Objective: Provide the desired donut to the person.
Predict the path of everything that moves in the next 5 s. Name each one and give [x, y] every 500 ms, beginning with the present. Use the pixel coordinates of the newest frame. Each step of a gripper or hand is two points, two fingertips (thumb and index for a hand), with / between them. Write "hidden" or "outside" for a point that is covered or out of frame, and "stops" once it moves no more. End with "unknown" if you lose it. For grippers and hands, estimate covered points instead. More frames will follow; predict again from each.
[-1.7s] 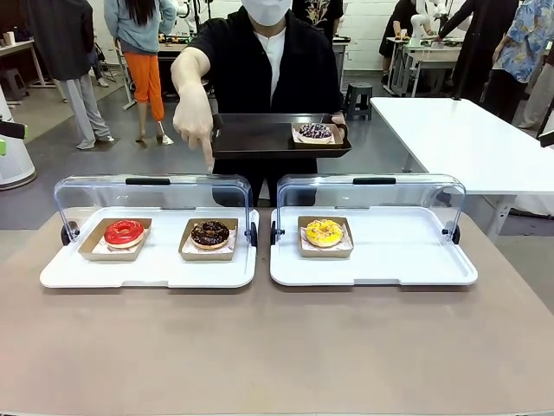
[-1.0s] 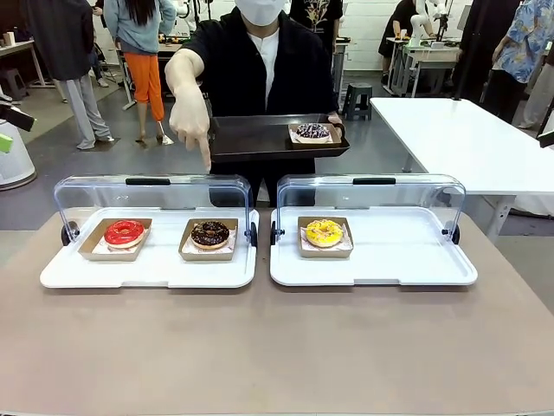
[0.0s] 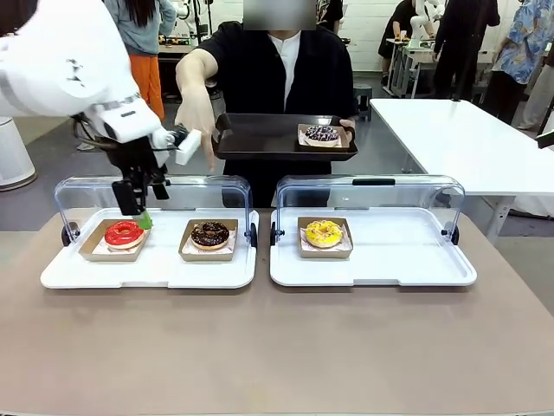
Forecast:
robot's left gripper: [146, 226]/[163, 199] [162, 228]/[177, 203] [162, 228]/[177, 204] [164, 236]/[179, 212] [175, 255]/[189, 229] [178, 261]/[191, 232] [184, 260]/[194, 233] [186, 261]/[196, 237] [187, 262]/[196, 237] [187, 265]/[197, 241] [187, 269]/[197, 244]

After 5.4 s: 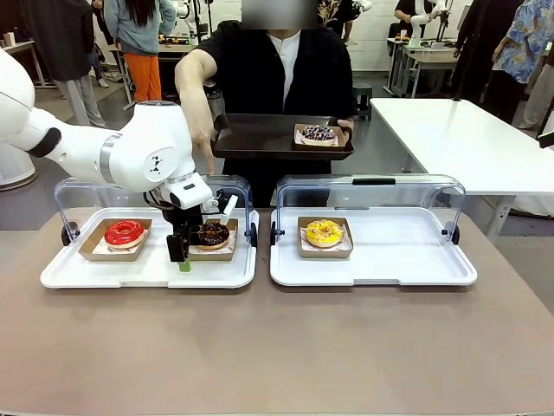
chocolate donut with colored sprinkles in paper box: [209, 238] [209, 238] [209, 240] [209, 243] [205, 246] [196, 250] [180, 246] [164, 225] [159, 199] stops
human hand on the left: [206, 146]/[212, 175] [206, 146]/[212, 176] [204, 146]/[210, 174] [206, 138]/[212, 166] [198, 116]/[198, 135] [213, 117]/[208, 134] [217, 118]/[210, 133] [218, 119]/[209, 133] [219, 120]/[209, 133] [217, 118]/[208, 132] [213, 121]/[203, 134]
robot's left gripper: [186, 270]/[196, 247] [188, 270]/[193, 258] [191, 267]/[194, 260] [192, 262]/[192, 262] [190, 262]/[190, 262] [174, 262]/[175, 262] [158, 257]/[159, 257] [137, 237]/[137, 237] [134, 210]/[135, 209] stops

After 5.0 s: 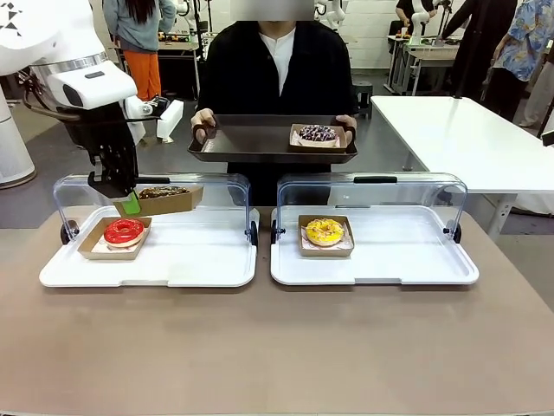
chocolate donut with colored sprinkles in paper box: [159, 199] [159, 199] [159, 167] [193, 129] [219, 129] [230, 139] [233, 141] stops
black serving tray: [274, 139] [269, 152] [268, 151] [267, 150] stops
chocolate donut with white sprinkles in paper box: [318, 138] [317, 153] [316, 153] [315, 152] [314, 151] stops
human hand on the left: [213, 121]/[203, 134] [205, 129]/[195, 141] [203, 128]/[192, 141] stops
robot's left gripper: [135, 212]/[135, 212] [135, 212]/[135, 211] [136, 177]/[136, 177] [172, 129]/[172, 128] [202, 120]/[203, 120] [215, 145]/[215, 145] [215, 146]/[215, 146] [219, 149]/[222, 145] [219, 149]/[224, 139] [216, 148]/[222, 136] [214, 142]/[220, 130]

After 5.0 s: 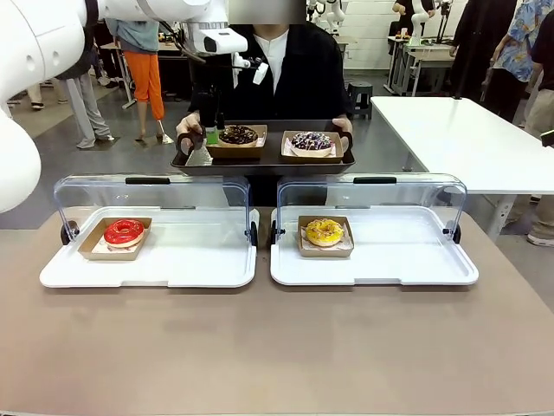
chocolate donut with colored sprinkles in paper box: [237, 140] [235, 142] [233, 143] [232, 143] [233, 143] [238, 142] [240, 140] [274, 135] [317, 129] [360, 123] [432, 127]
black serving tray: [263, 148] [262, 149] [260, 149] [259, 149] [260, 149] [265, 148] [267, 146] [299, 139] [338, 132] [378, 124] [437, 126]
chocolate donut with white sprinkles in paper box: [312, 147] [310, 148] [309, 148] [308, 148] [309, 148] [313, 148] [314, 147] [341, 137] [376, 125] [410, 114] [453, 113]
human hand on the left: [200, 129]/[188, 141] [199, 130]/[186, 142] [196, 131]/[184, 143] [194, 132]/[182, 144] [195, 132]/[183, 143] [201, 130]/[189, 142] [204, 128]/[192, 140] [234, 126]/[230, 139] [272, 124]/[277, 137] [309, 122]/[325, 136] [396, 134]/[409, 145]
human hand on the right: [333, 121]/[345, 140] [331, 121]/[343, 140] [329, 120]/[340, 140] [327, 120]/[339, 140] [328, 121]/[340, 140] [333, 121]/[344, 140] [335, 121]/[346, 139] [343, 116]/[353, 130] [351, 110]/[362, 120] [360, 105]/[371, 109] [409, 103]/[420, 106]
robot's left gripper: [214, 142]/[220, 130] [173, 117]/[183, 104] [96, 174]/[115, 151] [77, 190]/[98, 164] [80, 191]/[101, 165] [79, 191]/[100, 165] outside/[18, 137] outside outside stops

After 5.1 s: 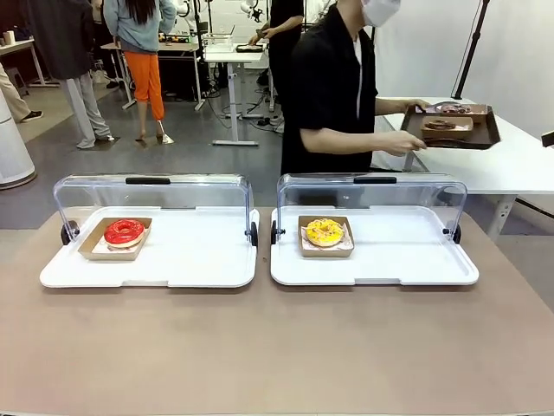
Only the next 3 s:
chocolate donut with colored sprinkles in paper box: [447, 127] [465, 142] [470, 147] [472, 149] stops
black serving tray: [449, 127] [466, 139] [470, 143] [472, 146] stops
chocolate donut with white sprinkles in paper box: [461, 113] [463, 126] [464, 131] [465, 134] stops
human hand on the left: [413, 137]/[426, 146] [450, 154]/[457, 162] [460, 159]/[466, 167] [464, 161]/[470, 168] [468, 163]/[474, 170] stops
human hand on the right: [419, 102]/[429, 106] [427, 122]/[433, 118] [428, 127]/[435, 123] [428, 129]/[436, 125] stops

